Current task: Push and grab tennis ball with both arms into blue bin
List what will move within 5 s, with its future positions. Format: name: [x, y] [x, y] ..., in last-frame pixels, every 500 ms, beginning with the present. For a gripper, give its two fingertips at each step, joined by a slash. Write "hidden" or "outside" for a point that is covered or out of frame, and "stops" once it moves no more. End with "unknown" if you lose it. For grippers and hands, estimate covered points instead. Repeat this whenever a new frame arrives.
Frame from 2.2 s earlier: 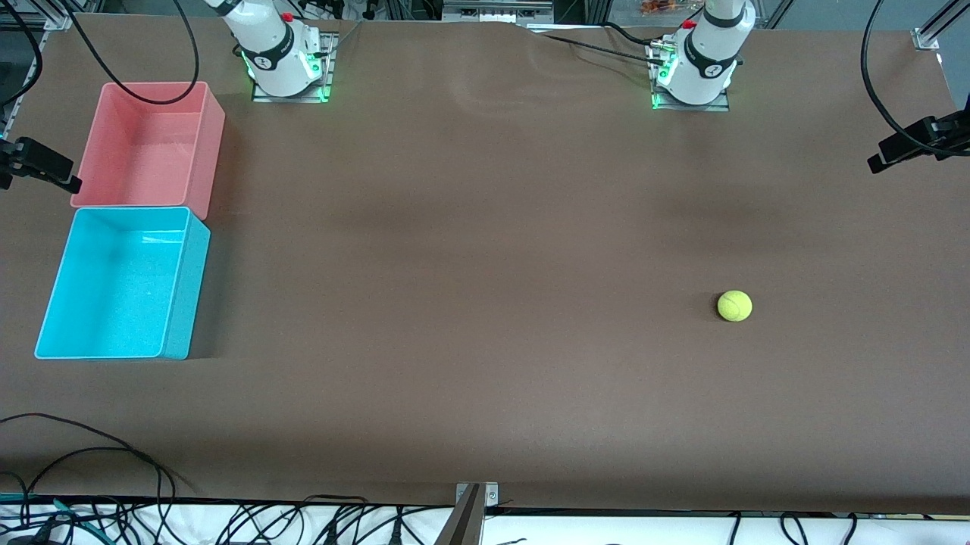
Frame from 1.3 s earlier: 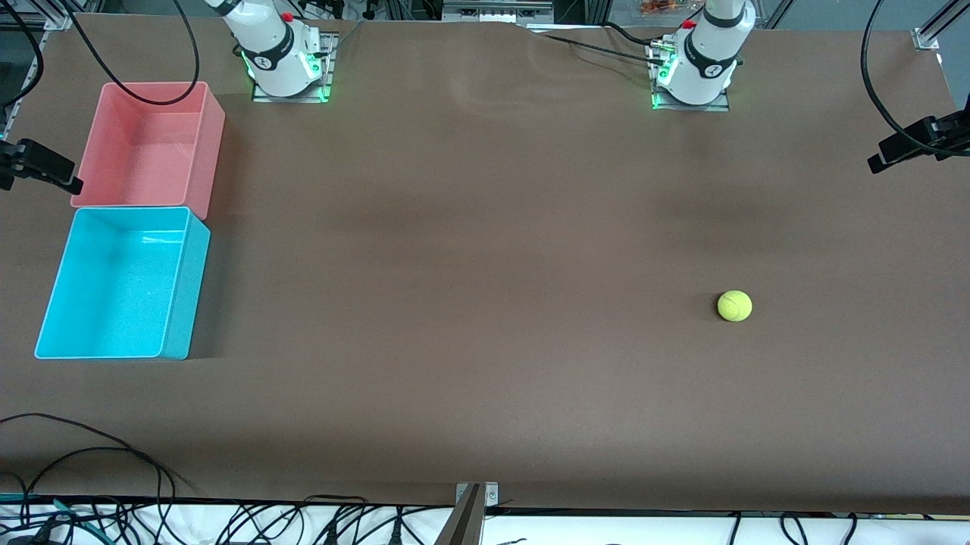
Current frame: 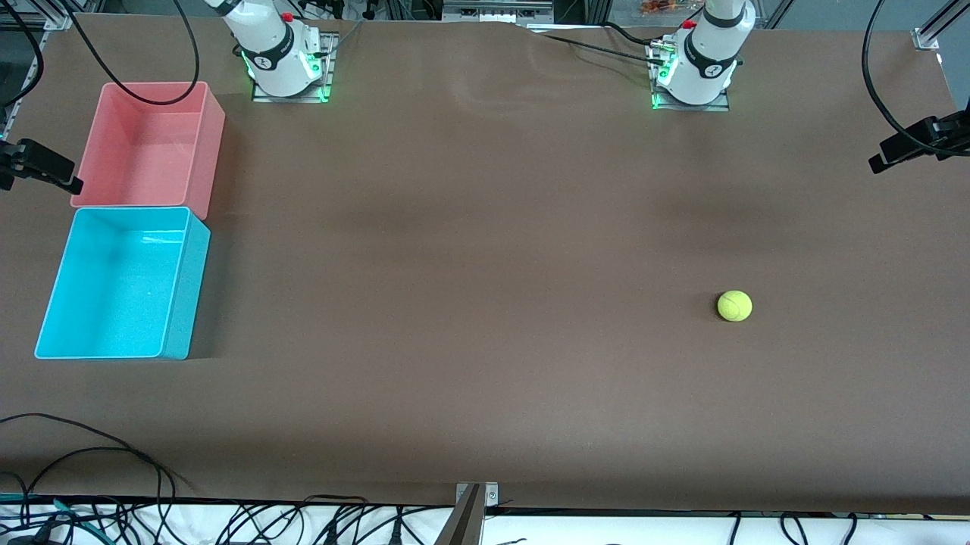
robot's left gripper: [874, 165]/[934, 154] [883, 167]/[942, 154] [871, 199]/[924, 185] [850, 227]/[897, 212] [827, 243]/[870, 229] [801, 257]/[840, 244] [788, 267]/[824, 254] [786, 270]/[800, 265] [788, 269]/[788, 269] [786, 276]/[787, 276] [777, 281]/[777, 281]

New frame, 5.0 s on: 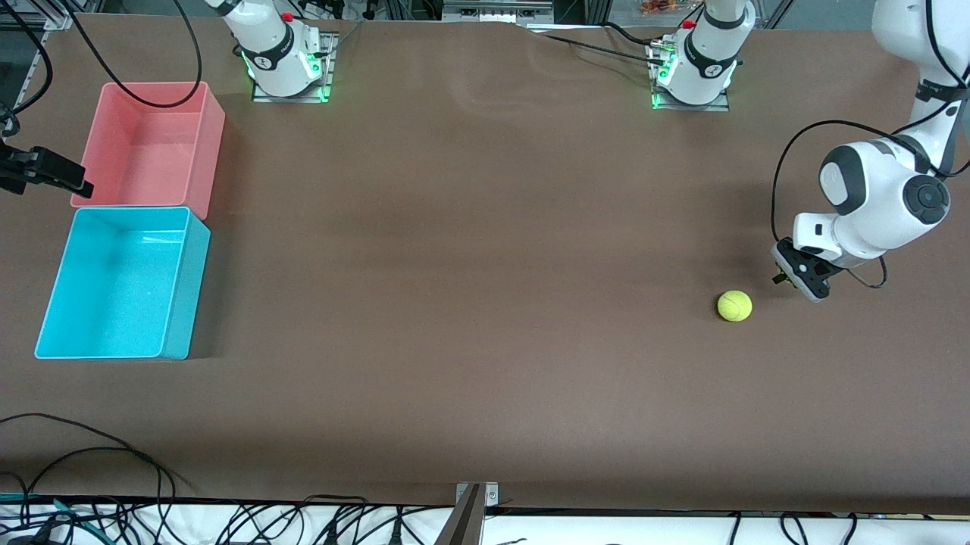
yellow tennis ball: [734, 306] [734, 306] [734, 306] [734, 306] [734, 306] [731, 306] [671, 322] [565, 340] [444, 358] [337, 370] [254, 375]
robot's left gripper: [778, 280]/[778, 280] [776, 298]/[776, 299] [768, 316]/[768, 316] [769, 314]/[769, 315] [763, 312]/[763, 312] [757, 306]/[757, 306] [705, 315]/[706, 315] [672, 325]/[673, 325] [694, 320]/[704, 331] [729, 306]/[763, 337] [752, 300]/[791, 331]
robot's right gripper: [24, 188]/[87, 192] [24, 188]/[88, 192] [24, 188]/[88, 192] [26, 188]/[89, 192] [27, 188]/[90, 192] [27, 188]/[90, 192] [27, 188]/[90, 192] [57, 200]/[117, 202] [136, 262]/[186, 260] [207, 336]/[249, 335] [236, 355]/[274, 355]

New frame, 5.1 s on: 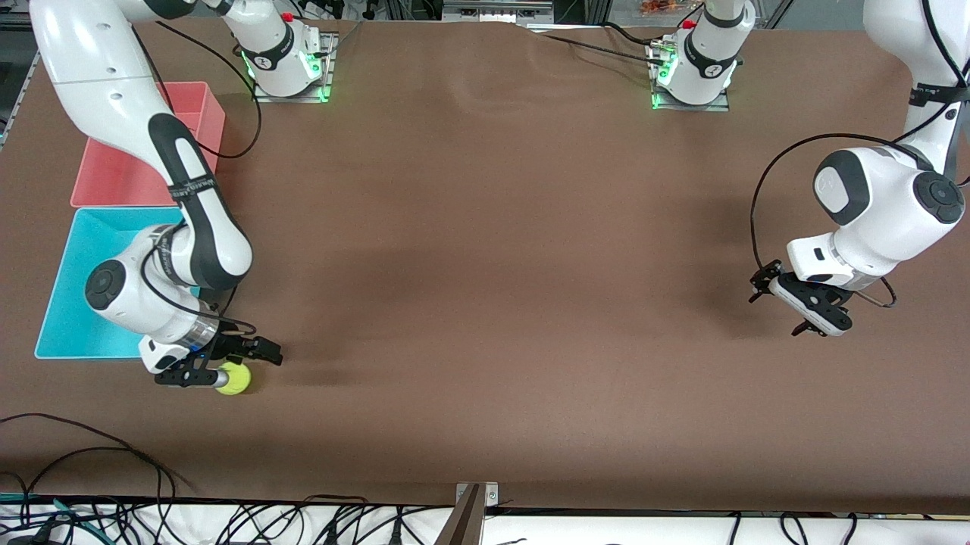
yellow tennis ball: [232, 377] [160, 381] [111, 377] [73, 376] [60, 376] stops
robot's left gripper: [754, 301]/[794, 331] [781, 302]/[827, 329] [797, 300]/[847, 323] [822, 282]/[877, 301] [838, 260]/[896, 275] [878, 223]/[941, 231] [907, 174]/outside [927, 130]/outside [925, 91]/outside [910, 94]/outside [909, 98]/outside
robot's right gripper: [242, 361]/[279, 361] [246, 371]/[283, 370] [212, 370]/[254, 371] [168, 361]/[212, 365] [129, 346]/[174, 357] [34, 316]/[87, 324] outside/[55, 318] outside/[49, 353] outside/[48, 378] [23, 385]/[75, 389] [29, 383]/[77, 388]

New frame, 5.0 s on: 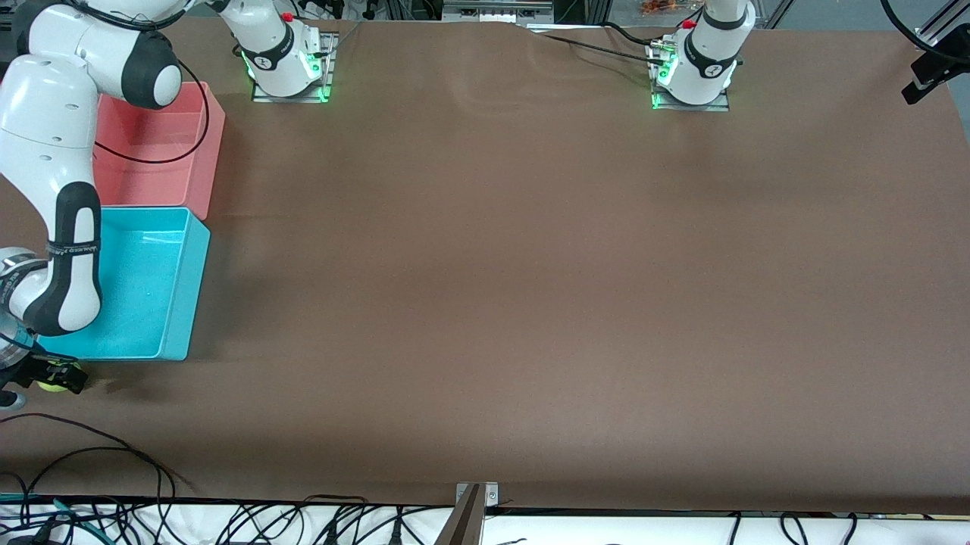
yellow tennis ball: [58, 375] [58, 375] [52, 374] [19, 367] [14, 341] [9, 314] [19, 293] [60, 286] [101, 279] [124, 275] [131, 273]
robot's left gripper: [908, 98]/outside [907, 100]/outside [909, 103]/outside [907, 108]/outside [905, 133]/[968, 117] [909, 140]/[965, 111] [916, 133]/outside [916, 133]/outside [920, 132]/outside [945, 126]/outside [949, 123]/outside
robot's right gripper: [30, 383]/[78, 389] [37, 382]/[68, 385] [39, 381]/[69, 384] outside/[1, 386] outside outside [6, 306]/[38, 303] [69, 288]/[96, 286] [98, 281]/[124, 279] [86, 287]/[130, 281] [68, 282]/[114, 275]

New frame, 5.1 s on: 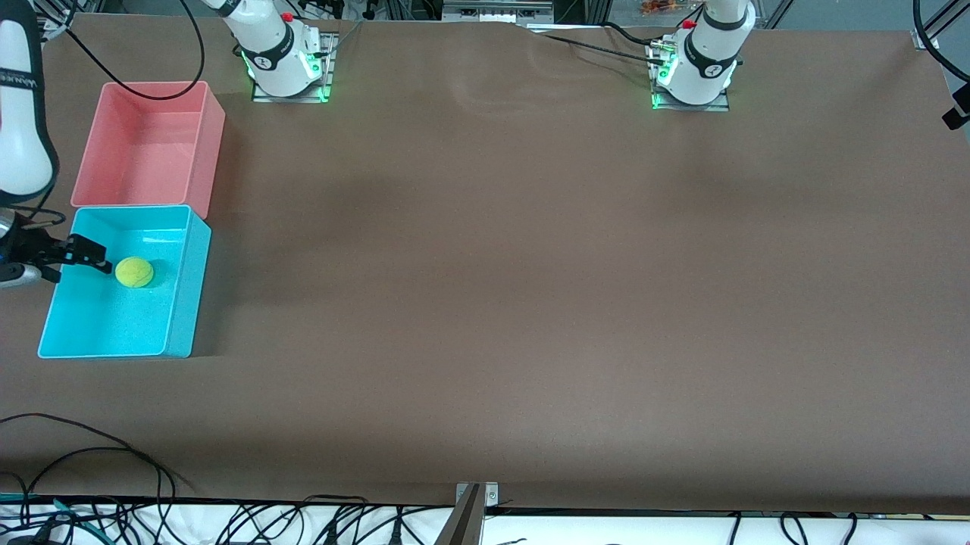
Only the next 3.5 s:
robot's right gripper: [60, 278]/[108, 269] [4, 261]/[63, 249] outside/[39, 231] outside/[48, 213] [40, 229]/[105, 220] [69, 221]/[127, 231] [73, 210]/[127, 225] [73, 198]/[129, 211]

